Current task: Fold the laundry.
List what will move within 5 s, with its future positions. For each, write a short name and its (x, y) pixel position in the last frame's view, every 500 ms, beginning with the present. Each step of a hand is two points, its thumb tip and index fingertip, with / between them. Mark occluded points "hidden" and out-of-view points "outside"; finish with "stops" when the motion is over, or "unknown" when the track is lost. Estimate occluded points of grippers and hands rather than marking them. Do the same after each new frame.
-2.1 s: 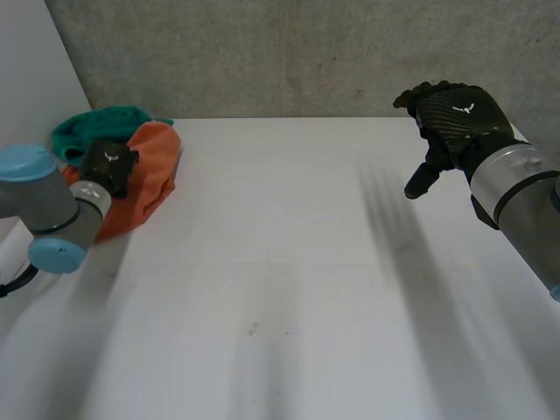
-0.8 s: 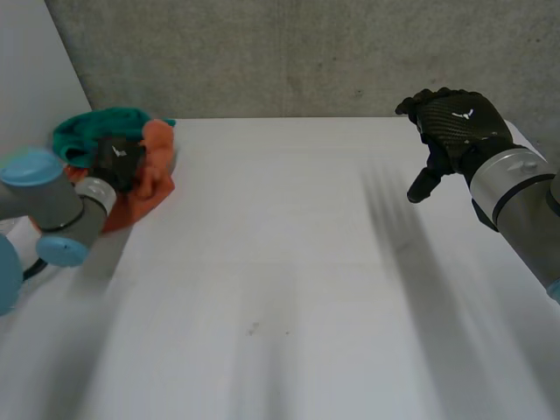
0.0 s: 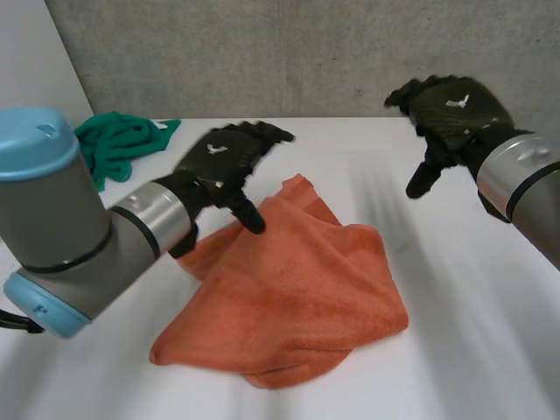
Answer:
orange towel: (284, 291) (284, 291) (284, 291) (284, 287) (284, 280) (277, 247) (242, 262) (298, 260) (331, 260) (332, 263) (334, 265)
left robot hand: (259, 229)/(291, 137) (207, 306)/(230, 229) (238, 298)/(269, 225) (269, 240)/(301, 182) (280, 210)/(306, 168) (241, 210)/(289, 150) (223, 199)/(270, 138) (231, 242)/(262, 187) (227, 266)/(249, 218) (207, 263)/(225, 222) (187, 260)/(201, 225)
right robot hand: (411, 194)/(386, 104) (415, 296)/(366, 226) (394, 309)/(360, 237) (404, 301)/(377, 226) (431, 291)/(404, 217) (361, 257)/(313, 206) (308, 282)/(273, 245) (380, 285)/(341, 246) (424, 281)/(382, 238) (425, 266)/(384, 217) (426, 251)/(386, 196)

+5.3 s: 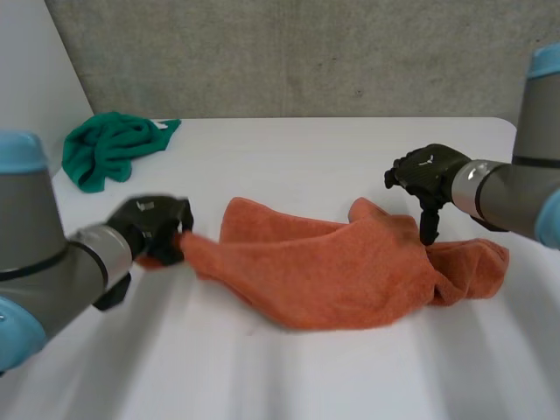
orange towel: (334, 267) (310, 181) (287, 96) (301, 170) (306, 231) (306, 241) (306, 241) (321, 248) (340, 258) (352, 261) (337, 238)
left robot hand: (175, 258)/(187, 228) outside outside (165, 207)/(187, 156) (158, 268)/(184, 205) (155, 299)/(170, 239) (154, 309)/(168, 255) (150, 284)/(166, 235) (144, 252)/(164, 208) (140, 229)/(162, 188) (141, 244)/(160, 201)
right robot hand: (427, 241)/(388, 184) outside outside (455, 214)/(423, 173) (462, 267)/(432, 205) (491, 276)/(463, 214) (490, 274)/(471, 241) (501, 268)/(476, 238) (517, 261)/(482, 226) (529, 255)/(487, 216) (522, 255)/(488, 217)

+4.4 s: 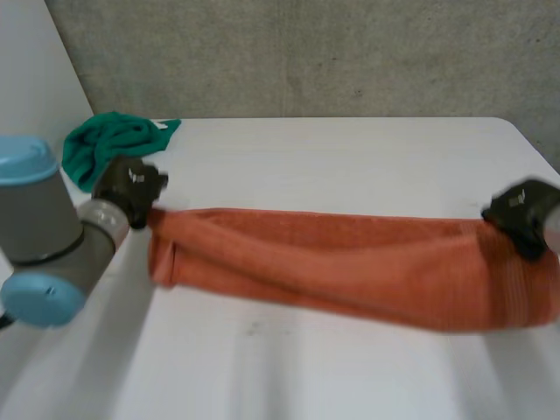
orange towel: (354, 265) (340, 242) (326, 219) (318, 207) (319, 209) (320, 209) (328, 232) (339, 261) (339, 259) (337, 250) (337, 250)
left robot hand: (140, 226)/(163, 186) (141, 241)/(160, 198) (141, 255)/(157, 211) (146, 274)/(156, 237) (148, 273)/(156, 248) (150, 270)/(160, 247) (113, 299)/(142, 257) (142, 249)/(166, 211) (164, 232)/(184, 177) (178, 229)/(197, 150) (182, 245)/(200, 165)
right robot hand: (530, 255)/(487, 216) (524, 255)/(488, 216) (517, 254)/(489, 217) (516, 256)/(493, 219) (518, 260)/(497, 223) (523, 258)/(502, 222) (552, 279)/(535, 246) (552, 265)/(516, 228) (541, 275)/(504, 225) (529, 295)/(498, 230) (522, 280)/(510, 262)

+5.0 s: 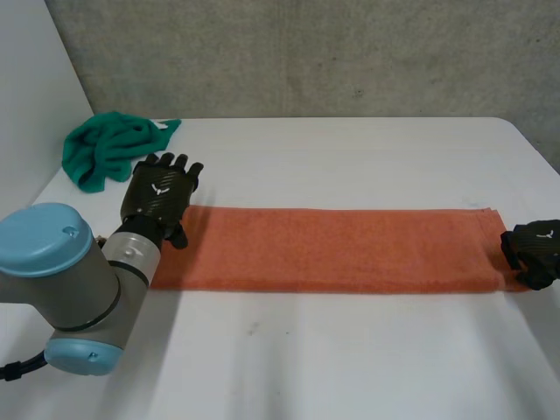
orange towel: (337, 250) (337, 250) (337, 250) (337, 250) (337, 250) (337, 250) (400, 257) (363, 253) (346, 257) (339, 263) (322, 267)
left robot hand: (182, 245)/(200, 165) (180, 249)/(200, 168) (181, 251)/(200, 171) (180, 253)/(200, 174) (179, 253)/(199, 174) (179, 253)/(198, 174) (178, 253)/(198, 174) (166, 235)/(181, 152) (215, 253)/(234, 175) (267, 279)/(292, 206) (265, 291)/(288, 219)
right robot hand: (522, 280)/(510, 262) outside outside (551, 276)/(533, 244) (539, 296)/(509, 233) (523, 280)/(509, 253) outside (333, 234)/(284, 197) (386, 263)/(355, 228) (432, 293)/(416, 257) (389, 297)/(372, 250)

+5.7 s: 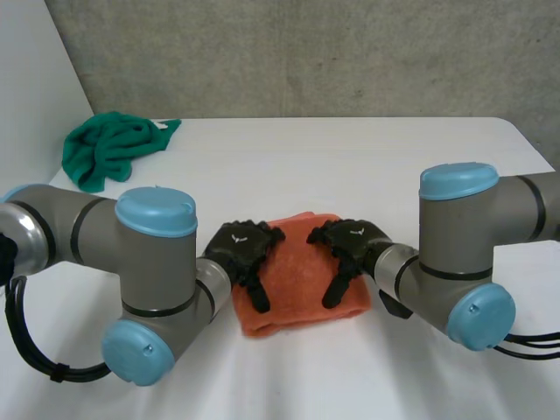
orange towel: (297, 274) (297, 274) (297, 274) (298, 262) (311, 239) (330, 223) (334, 220) (330, 222) (320, 227) stops
left robot hand: (263, 309)/(283, 236) (255, 236)/(289, 147) (255, 232)/(294, 136) (255, 235)/(294, 139) (256, 241)/(294, 149) (258, 254)/(295, 166) (257, 256)/(291, 168) (252, 249)/(285, 160) (251, 247)/(284, 157) stops
right robot hand: (329, 304)/(310, 240) (388, 266)/(370, 192) (363, 323)/(347, 253) (342, 288)/(330, 232) (374, 233)/(361, 189) (429, 212)/(417, 162) (407, 240)/(382, 186) (381, 248)/(357, 189) (349, 257)/(330, 192) (380, 243)/(365, 188) (375, 241)/(363, 202)

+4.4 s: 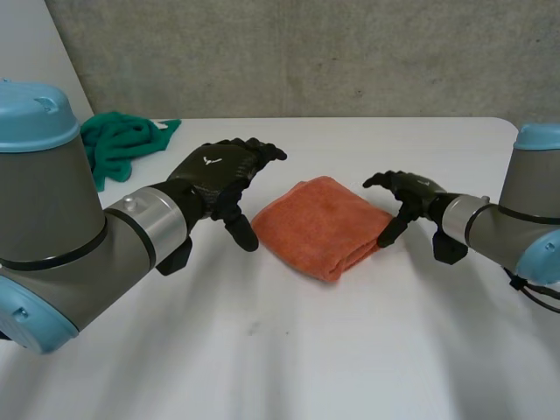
orange towel: (320, 228) (321, 228) (374, 201) (479, 180) (528, 182) stops
left robot hand: (252, 248)/(285, 157) (251, 246)/(284, 155) (252, 246)/(284, 156) (253, 250)/(284, 162) (251, 249)/(283, 161) (162, 177)/(177, 93) (82, 171)/(94, 108) (80, 187)/(92, 143) (78, 186)/(93, 148) (84, 185)/(104, 145) (93, 184)/(118, 141)
right robot hand: (382, 243)/(365, 186) (376, 241)/(364, 199) (423, 199)/(414, 167) outside outside (450, 108)/(436, 25) (380, 232)/(346, 157) (384, 295)/(344, 219) (426, 312)/(387, 232) (437, 316)/(398, 236) (439, 318)/(401, 237)

